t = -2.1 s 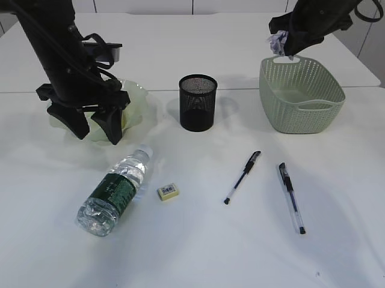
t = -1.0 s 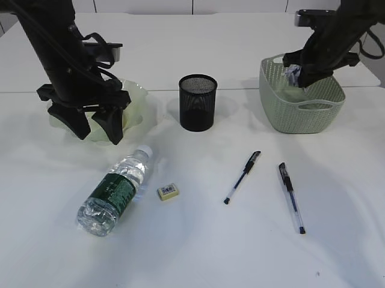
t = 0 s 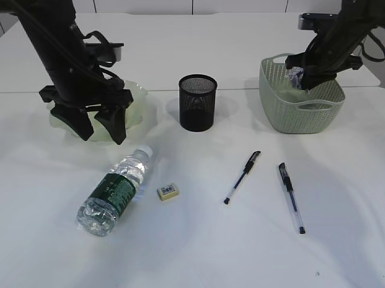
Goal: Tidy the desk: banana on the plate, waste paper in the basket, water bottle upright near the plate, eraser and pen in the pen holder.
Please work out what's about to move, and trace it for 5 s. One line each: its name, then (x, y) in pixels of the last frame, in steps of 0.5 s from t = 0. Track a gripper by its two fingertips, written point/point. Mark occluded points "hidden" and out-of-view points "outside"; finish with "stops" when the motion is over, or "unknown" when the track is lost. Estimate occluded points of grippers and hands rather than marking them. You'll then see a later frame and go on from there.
crumpled waste paper: (297, 78) (297, 87) (296, 97) (296, 104) stops
robot's left gripper: (94, 137)/(121, 139) (94, 137)/(121, 139) (88, 135)/(114, 139) (78, 108)/(105, 113) (70, 61)/(99, 68) (60, 63)/(89, 71) (59, 64)/(88, 72) (63, 64)/(92, 73) (67, 63)/(96, 70) (71, 62)/(100, 68) (72, 61)/(100, 68)
robot's right gripper: (307, 87)/(310, 87) (301, 86)/(313, 86) (307, 62)/(320, 62) (310, 42)/(324, 43) (307, 33)/(319, 34) (299, 33)/(311, 35) (304, 15)/(317, 17) outside outside outside outside

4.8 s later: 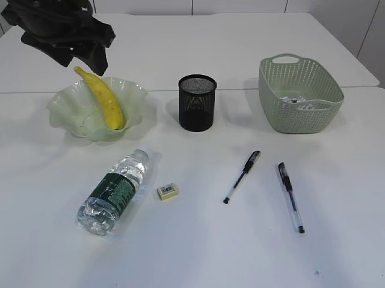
robot's left gripper: (72, 61)/(100, 68) (70, 63)/(99, 70) (70, 64)/(98, 71) (69, 71)/(97, 78) (66, 90)/(94, 98) (64, 89)/(96, 99) (63, 94)/(96, 104) (78, 115)/(108, 124) (87, 132)/(118, 142) (93, 138)/(122, 148) (104, 137)/(133, 145)

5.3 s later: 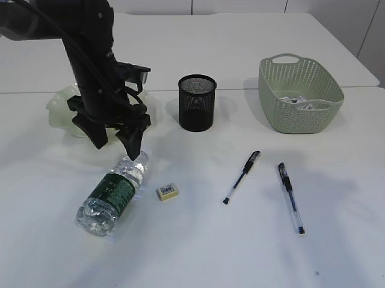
robot's left gripper: (106, 146)/(134, 155) (108, 156)/(136, 165) (115, 159)/(144, 165) (117, 169)/(145, 176) (121, 165)/(149, 172) (121, 169)/(148, 176) (119, 172)/(146, 180) (119, 174)/(146, 183) stops

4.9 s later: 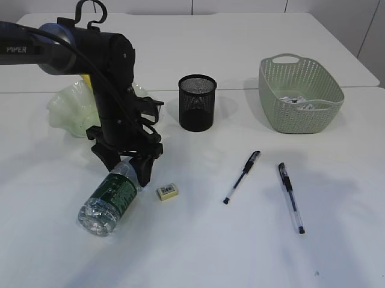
clear water bottle with green label: (115, 192) (115, 192) (117, 189) (119, 187) (119, 187) (119, 187) (119, 187) (119, 187) (120, 185) (123, 180) (124, 177)
robot's left gripper: (120, 175)/(144, 182) (121, 175)/(143, 182) (122, 174)/(144, 181) (124, 170)/(146, 177) (124, 170)/(146, 177) (124, 170)/(146, 177) (124, 170)/(146, 177) (124, 170)/(146, 177) (125, 169)/(146, 176) (129, 166)/(149, 172) (130, 163)/(149, 169)

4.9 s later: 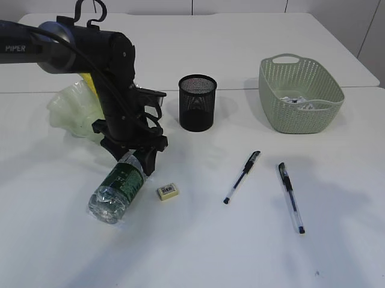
clear water bottle with green label: (123, 179) (125, 166) (126, 152) (128, 136) (133, 120) (138, 112) (139, 107) (132, 102) (124, 99) (118, 98) (113, 97)
robot's left gripper: (130, 165)/(149, 171) (131, 148)/(150, 154) (130, 137)/(150, 142) (133, 119)/(152, 124) (136, 102)/(156, 107) (140, 93)/(160, 97) (142, 91)/(162, 95) (131, 78)/(152, 83) (117, 82)/(138, 88) (113, 84)/(134, 90) (104, 77)/(127, 83)

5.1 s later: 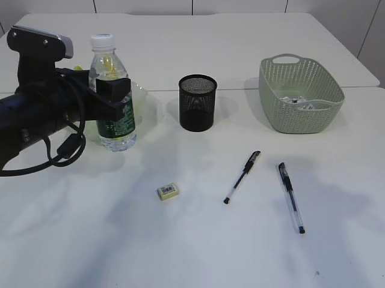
clear water bottle with green label: (112, 97) (112, 91) (107, 94) (100, 114) (92, 126) (90, 128) (90, 128) (90, 128) (90, 128) (89, 128) (81, 128)
robot's left gripper: (104, 77)/(127, 83) (103, 71)/(126, 77) (98, 73)/(121, 80) (89, 100)/(112, 108) (83, 108)/(107, 115) (82, 109)/(106, 117) (83, 110)/(106, 118) (83, 110)/(106, 118) (83, 110)/(106, 118) (83, 110)/(106, 118) (74, 110)/(99, 116)

